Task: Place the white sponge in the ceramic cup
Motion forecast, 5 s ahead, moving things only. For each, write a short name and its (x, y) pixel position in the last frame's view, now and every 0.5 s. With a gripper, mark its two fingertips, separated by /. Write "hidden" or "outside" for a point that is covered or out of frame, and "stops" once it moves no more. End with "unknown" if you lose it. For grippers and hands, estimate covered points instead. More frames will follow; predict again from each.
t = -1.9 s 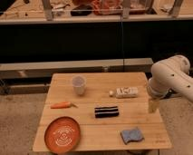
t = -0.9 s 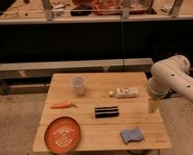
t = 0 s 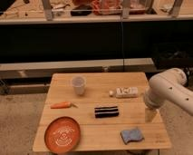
blue-grey sponge: (132, 136) (132, 136) (132, 136) (132, 136) (132, 136) (132, 136) (132, 136) (132, 136) (133, 137) (133, 134) (133, 129)
robot's right gripper: (146, 122)/(140, 99) (141, 129)/(135, 106) (138, 137)/(132, 114) (137, 144)/(130, 119) (135, 148)/(128, 124) (134, 150)/(128, 126) (133, 151)/(127, 127) (131, 146)/(127, 132) (129, 138)/(129, 136) (130, 134)/(129, 133) (130, 129)/(129, 127)

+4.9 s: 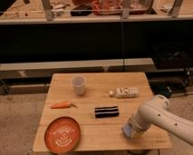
blue-grey sponge: (133, 130) (131, 125) (130, 121) (126, 116) (122, 112) (117, 109) (113, 105) (109, 101) (106, 96) (101, 92) (97, 88)
robot's right gripper: (130, 131)/(129, 129) (129, 126)/(129, 124) (126, 121)/(126, 119) (121, 116)/(120, 114) (117, 113)/(117, 111) (112, 110)/(112, 108) (109, 106)/(108, 104) (104, 101)/(103, 99) (102, 96)/(101, 95) (98, 92)/(98, 90) (94, 90)/(93, 88)

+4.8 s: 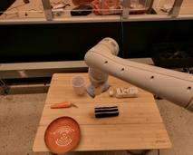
blue-grey sponge: (98, 89) (95, 86) (93, 84) (90, 81) (87, 79) (86, 78) (83, 77) (81, 75) stops
robot's right gripper: (95, 90)/(94, 89) (92, 87)/(91, 86) (90, 84)/(89, 82) (88, 82)/(87, 81) (84, 81)/(84, 80) (82, 80)/(82, 78) (80, 79)/(79, 77) (79, 78)/(78, 77) stops

